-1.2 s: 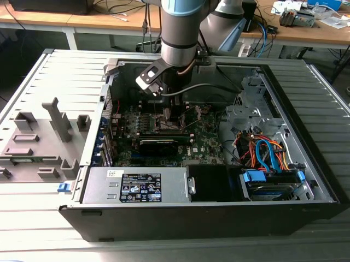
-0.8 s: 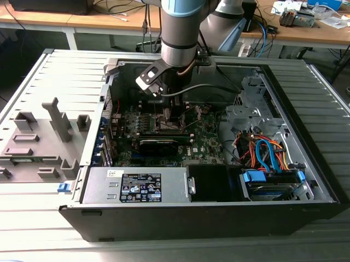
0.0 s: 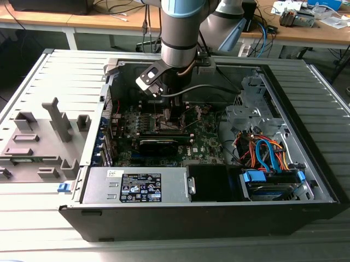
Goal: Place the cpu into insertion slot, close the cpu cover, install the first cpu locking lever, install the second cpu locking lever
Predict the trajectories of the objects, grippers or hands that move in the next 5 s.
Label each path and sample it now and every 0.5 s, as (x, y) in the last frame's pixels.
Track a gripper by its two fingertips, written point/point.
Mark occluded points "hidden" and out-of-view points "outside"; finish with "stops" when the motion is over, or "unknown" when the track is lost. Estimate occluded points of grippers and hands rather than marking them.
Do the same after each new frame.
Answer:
gripper: (173, 122)/(172, 110) (173, 122)/(172, 111) (173, 122)/(172, 111) (173, 122)/(172, 111) (173, 123)/(172, 111) (173, 123)/(172, 112) (173, 123)/(172, 112) (170, 127)/(169, 116) stops

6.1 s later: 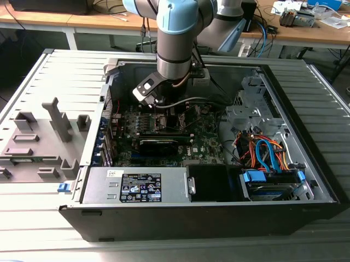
gripper: (170, 130)/(169, 117) (170, 130)/(169, 116) (170, 129)/(169, 116) (170, 128)/(169, 115) (170, 127)/(169, 114) (170, 127)/(169, 114) (170, 127)/(169, 114) (170, 125)/(169, 116) (169, 123)/(169, 121) (169, 123)/(169, 123) (170, 124)/(170, 124)

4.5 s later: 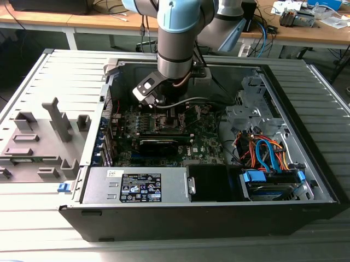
gripper: (169, 123)/(169, 123) (170, 124)/(170, 124) (170, 122)/(170, 122) (170, 117)/(170, 117) (171, 110)/(171, 110) (171, 109)/(171, 109) (171, 109)/(171, 109) (171, 109)/(171, 109) (171, 109)/(171, 109) (177, 110)/(177, 110) (185, 110)/(185, 110)

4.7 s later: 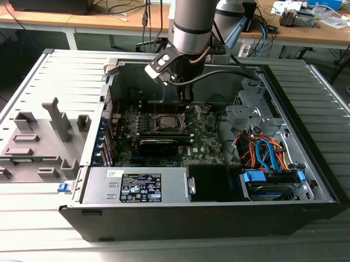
gripper: (180, 110)/(180, 110) (189, 110)/(189, 110) (200, 111)/(200, 111) (207, 112)/(207, 112) (209, 112)/(209, 112) (208, 114)/(208, 114) (207, 115)/(207, 115) (204, 115)/(204, 115) (201, 115)/(201, 115) (199, 115)/(198, 114) (195, 115)/(195, 114)

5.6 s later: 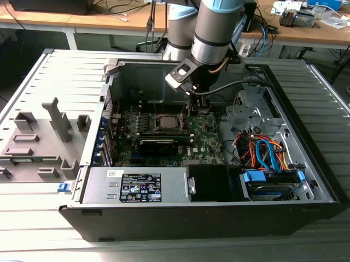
metal CPU socket cover: (185, 114) (183, 114) (182, 114) (181, 114) (180, 114) (179, 114) (177, 115) (176, 115) (174, 116) (173, 117) (171, 119)
gripper: (193, 115)/(193, 115) (191, 115)/(191, 114) (189, 115)/(189, 114) (187, 115)/(187, 115) (186, 115)/(186, 115) (182, 116)/(182, 115) (180, 117)/(180, 116) (179, 118)/(179, 118) (176, 118)/(176, 118) (170, 119)/(170, 118) (167, 119)/(167, 119)

